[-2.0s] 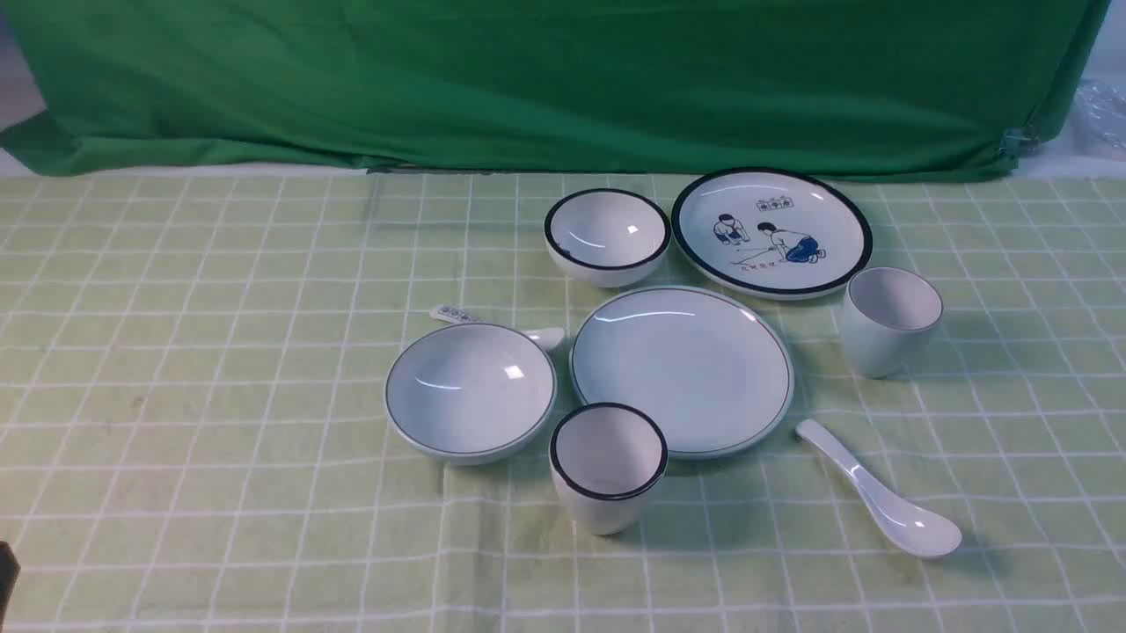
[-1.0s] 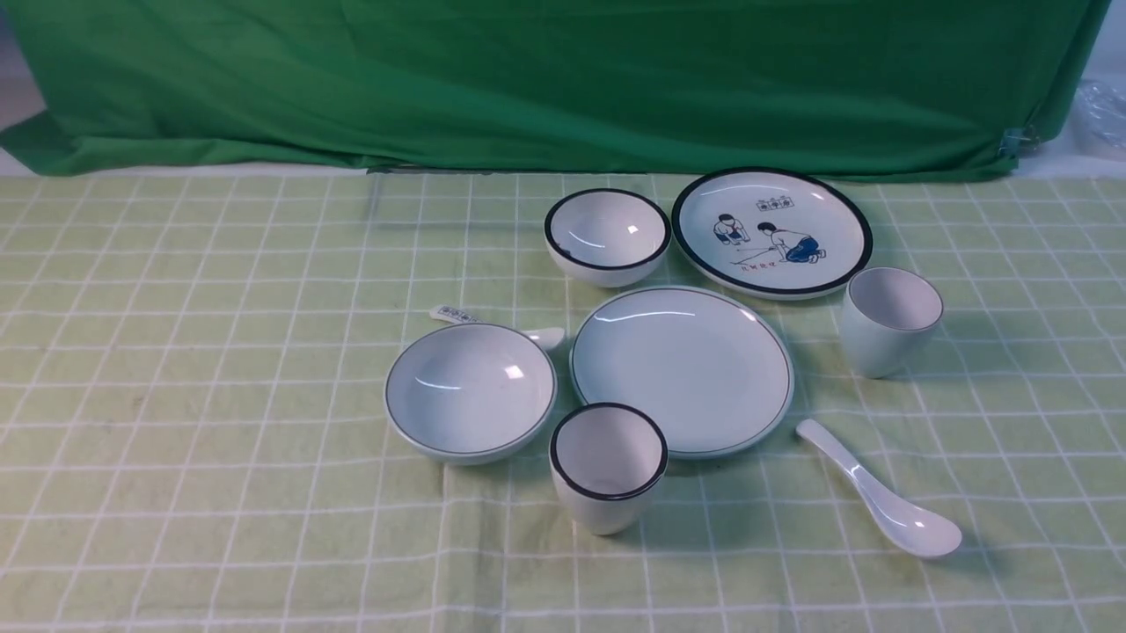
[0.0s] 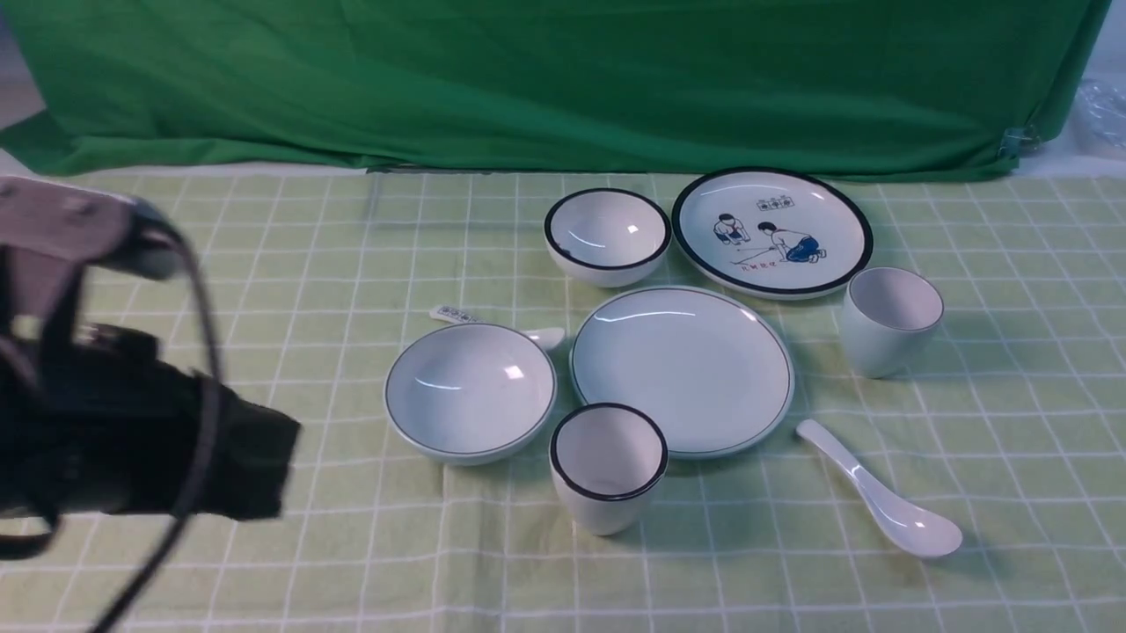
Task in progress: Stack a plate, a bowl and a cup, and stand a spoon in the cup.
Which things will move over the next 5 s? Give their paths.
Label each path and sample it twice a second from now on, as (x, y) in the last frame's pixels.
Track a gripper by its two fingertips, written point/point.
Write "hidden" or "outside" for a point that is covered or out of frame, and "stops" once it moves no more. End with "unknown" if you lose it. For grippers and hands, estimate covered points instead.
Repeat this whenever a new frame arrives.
pale blue shallow bowl: (470, 392) (470, 392) (470, 392) (472, 360) (479, 281) (679, 315) (686, 338) (697, 352) stops
robot's left gripper: (287, 438)/(287, 438) (443, 395)/(443, 395) (464, 422)/(479, 447) (464, 450)/(477, 478) (526, 327)/(528, 331) (704, 367)/(706, 371) (708, 400)/(709, 405) (715, 404)/(734, 453) (746, 208)/(759, 223) (445, 286)/(445, 286) (334, 419)/(334, 419)
robot's right gripper: outside outside outside (1098, 507)/(1114, 499) outside outside outside outside (1088, 440)/outside (884, 311)/(929, 291) (838, 331)/(868, 320)

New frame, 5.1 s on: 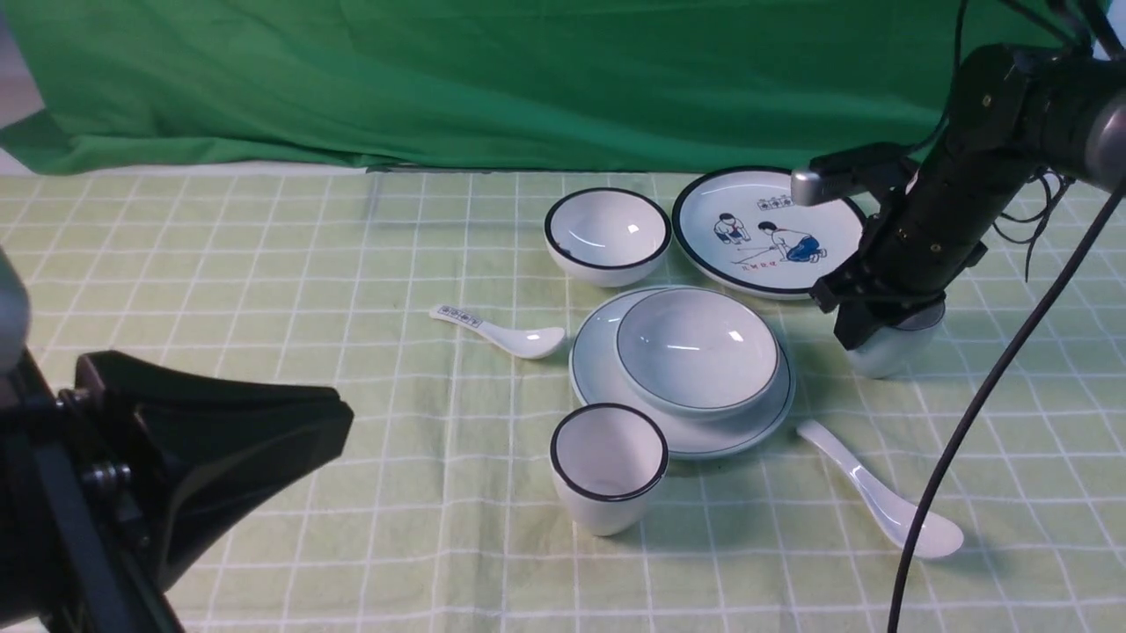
pale blue cup: (894, 322) (832, 330) (769, 338) (707, 346) stops
plain white ceramic spoon: (883, 494) (883, 494) (883, 494) (883, 494) (883, 494) (885, 495) (889, 497) (890, 312) (806, 276) (709, 270) (687, 283)
robot's left gripper: (334, 419)/(334, 419) (333, 419)/(333, 419) (327, 447)/(327, 447) (326, 448)/(326, 448) (327, 444)/(327, 444) (329, 438)/(329, 438) (333, 443)/(333, 443) (330, 456)/(330, 456) (333, 443)/(334, 443) stops
robot's right gripper: (844, 336)/(861, 331) (757, 277)/(765, 272) (670, 353)/(678, 347) (653, 368)/(694, 340) (852, 287)/(889, 260) (832, 469)/(876, 444) (820, 460)/(844, 447) (857, 256)/(879, 249) (719, 151)/(743, 146) (668, 226)/(688, 220) (659, 223)/(713, 206)

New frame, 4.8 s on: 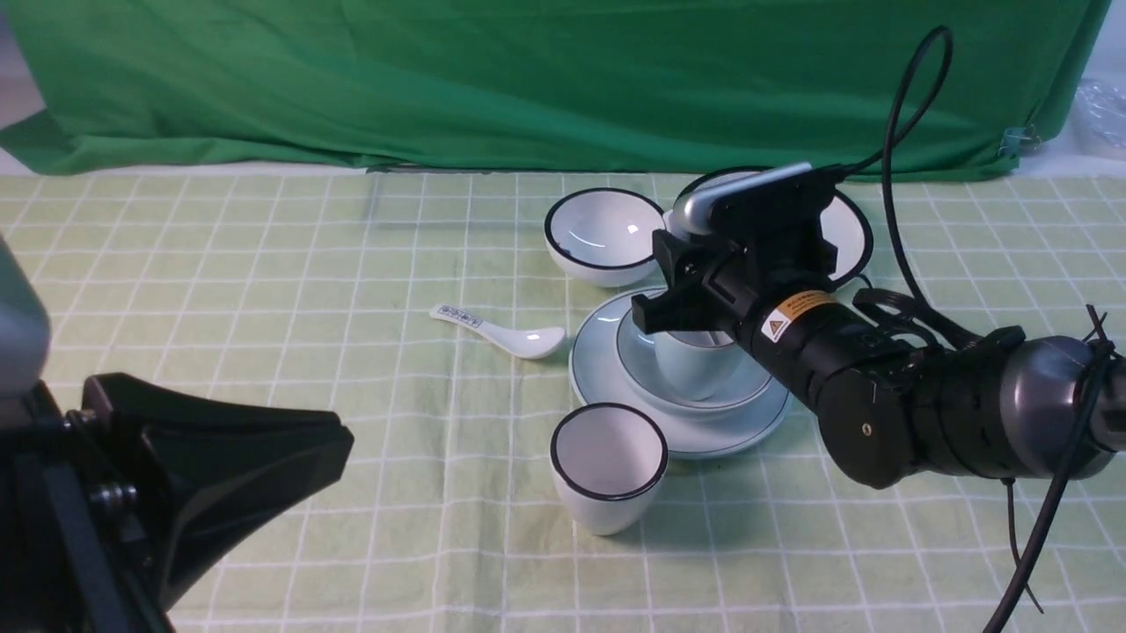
robot's left gripper: (334, 443)/(334, 443) (263, 387)/(263, 387) (262, 544)/(263, 544) outside outside outside outside outside (18, 560)/(19, 560) stops
robot's right gripper: (656, 240)/(696, 227) (748, 237)/(790, 222) (985, 446)/(993, 440) (1121, 402)/outside outside outside outside outside outside stops

